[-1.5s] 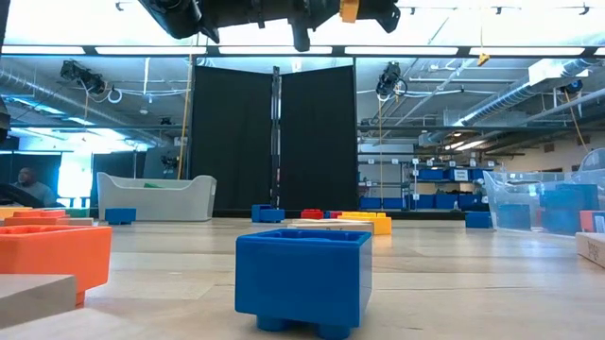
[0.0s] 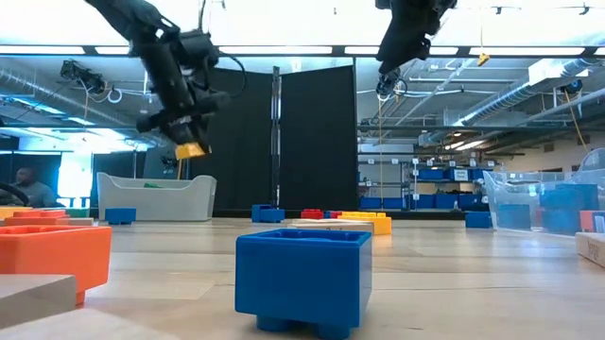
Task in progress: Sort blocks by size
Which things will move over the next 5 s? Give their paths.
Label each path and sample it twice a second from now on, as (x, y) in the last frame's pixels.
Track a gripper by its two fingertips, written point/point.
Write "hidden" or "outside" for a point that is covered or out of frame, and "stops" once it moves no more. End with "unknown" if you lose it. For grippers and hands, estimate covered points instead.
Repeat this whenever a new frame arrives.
yellow toy brick: (190, 150) (188, 162) (187, 174) (185, 184) stops
robot's left gripper: (194, 155)/(206, 152) (184, 180)/(200, 178) (180, 177)/(195, 176) (219, 148)/(232, 143) (246, 132)/(254, 129) (258, 128)/(260, 125) (254, 165)/(253, 164) (238, 167)/(240, 167) (260, 173)/(252, 177) (270, 187)/(262, 193) (273, 178)/(260, 189)
robot's right gripper: (378, 60)/(380, 73) (376, 64)/(379, 76) (376, 72)/(381, 81) (376, 74)/(382, 82) (375, 73)/(381, 82) (375, 73)/(381, 82) (375, 73)/(381, 82) (375, 73)/(381, 82) (375, 74)/(381, 82) (369, 69)/(375, 78) (368, 69)/(376, 78)

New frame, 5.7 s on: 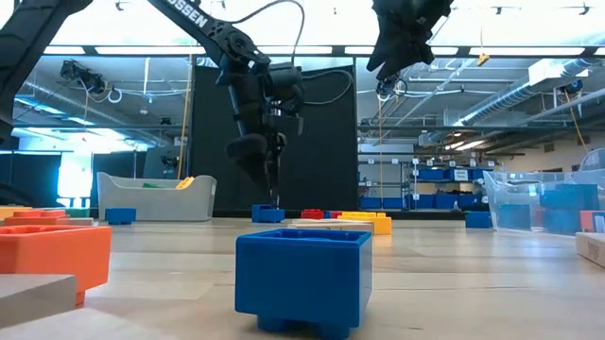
small blue toy brick: (262, 213) (262, 213) (262, 213) (262, 213) (261, 210) (266, 183) (321, 132) (366, 85) (389, 44) (399, 21) (398, 21)
robot's left gripper: (276, 185)/(266, 193) (265, 211)/(252, 217) (263, 216)/(252, 222) (258, 218)/(252, 221) (248, 217)/(243, 219) (259, 192)/(259, 192) (308, 159)/(315, 155) (371, 89)/(381, 74) (392, 58)/(401, 35) (402, 35)/(409, 9) (401, 36)/(408, 10)
robot's right gripper: (368, 70)/(377, 79) (366, 70)/(376, 79) (365, 69)/(375, 78) (365, 69)/(375, 78) (365, 69)/(375, 78) (398, 88)/(406, 94) (449, 91)/(455, 102) (453, 88)/(447, 99) (437, 47)/(431, 50) (417, 40)/(416, 39) (403, 36)/(400, 29)

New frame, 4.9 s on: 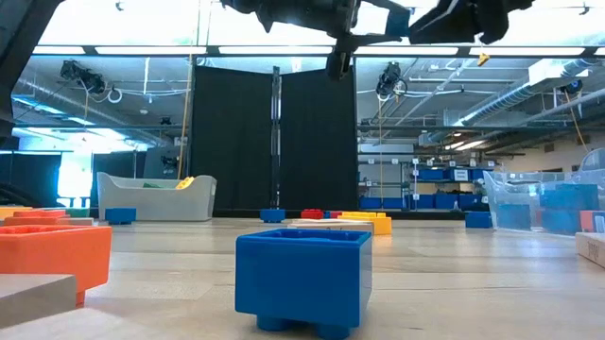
small blue toy brick: (398, 23) (400, 13) (400, 6) (400, 6) (417, 9) (458, 48) (515, 113) (538, 165) (535, 185) (531, 193) (530, 195)
robot's left gripper: (401, 36)/(408, 10) (404, 25)/outside (406, 16)/outside (406, 17)/outside (399, 31)/outside (393, 43)/(403, 21) (380, 63)/(391, 46) (340, 66)/(350, 49) (289, 58)/(300, 39) (230, 83)/(241, 67) (208, 78)/(202, 61)
robot's right gripper: (408, 43)/(404, 35) (397, 26)/(397, 22) (395, 18)/(396, 16) (395, 15)/(395, 14) (407, 25)/(409, 23) (453, 52)/(456, 59) (527, 129)/(532, 135) (556, 160)/(560, 163) (547, 161)/(554, 165) (528, 155)/(536, 162) (526, 154)/(535, 162)

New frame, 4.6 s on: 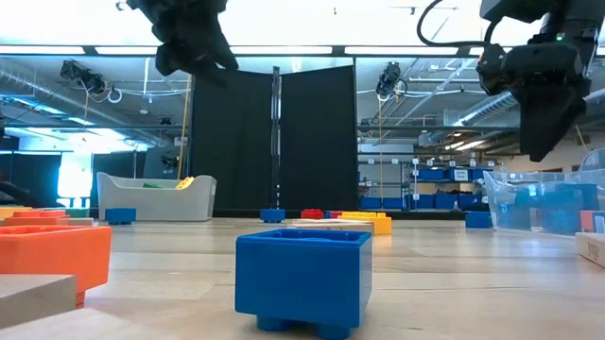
red toy brick: hidden hidden hidden hidden (13, 230) (16, 230) (46, 215) (112, 175) (163, 147) (170, 151) (169, 175)
robot's left gripper: (228, 85)/(237, 69) (198, 73)/(184, 59) (123, 90)/(56, 76) outside (12, 226)/outside (37, 215)/outside (11, 275)/outside (66, 240)/outside (201, 136)/(190, 134) (184, 149)/(191, 148) (160, 170)/(179, 170)
robot's right gripper: (526, 154)/(535, 162) (526, 154)/(535, 162) (527, 155)/(534, 162) (528, 155)/(534, 162) (528, 155)/(534, 162) (528, 155)/(534, 162) (528, 155)/(533, 162) (528, 154)/(533, 161) (526, 154)/(532, 161) (529, 152)/(542, 162) (505, 113)/(526, 127)

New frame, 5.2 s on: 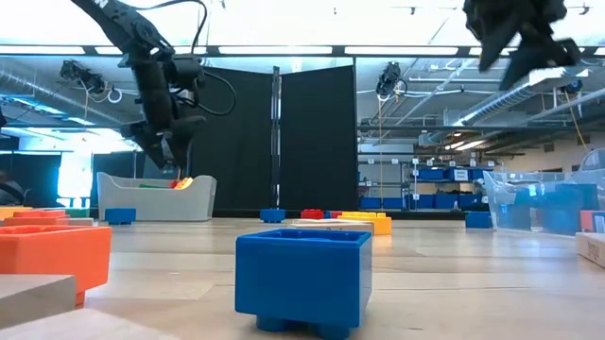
robot's left gripper: (163, 168)/(183, 169) (175, 155)/(195, 154) stops
robot's right gripper: (483, 74)/(502, 92) (469, 51)/(474, 70) outside outside (590, 97)/(595, 133) outside/(574, 209) outside/(603, 215) outside/(573, 215) outside outside/(548, 200) outside/(565, 242)

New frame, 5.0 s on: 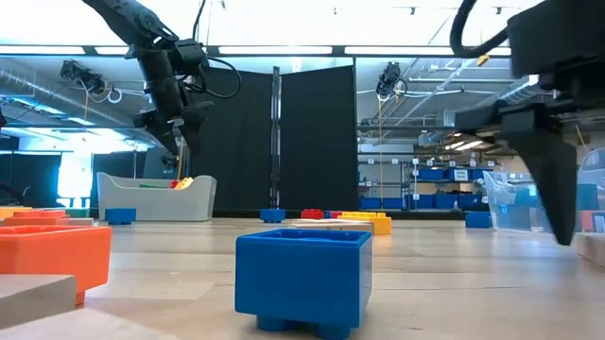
wooden block: (594, 248) (552, 247) (408, 104) (370, 7) hidden hidden hidden hidden hidden hidden (180, 28)
robot's left gripper: (177, 154)/(197, 153) (181, 155)/(200, 152) (248, 121)/(256, 100) (299, 49)/(292, 20) outside outside outside outside outside outside (190, 38)/(194, 26)
robot's right gripper: outside/(565, 242) (549, 259)/(519, 250) (391, 104)/(397, 105) outside/(364, 3) outside outside outside outside outside outside outside/(358, 5)

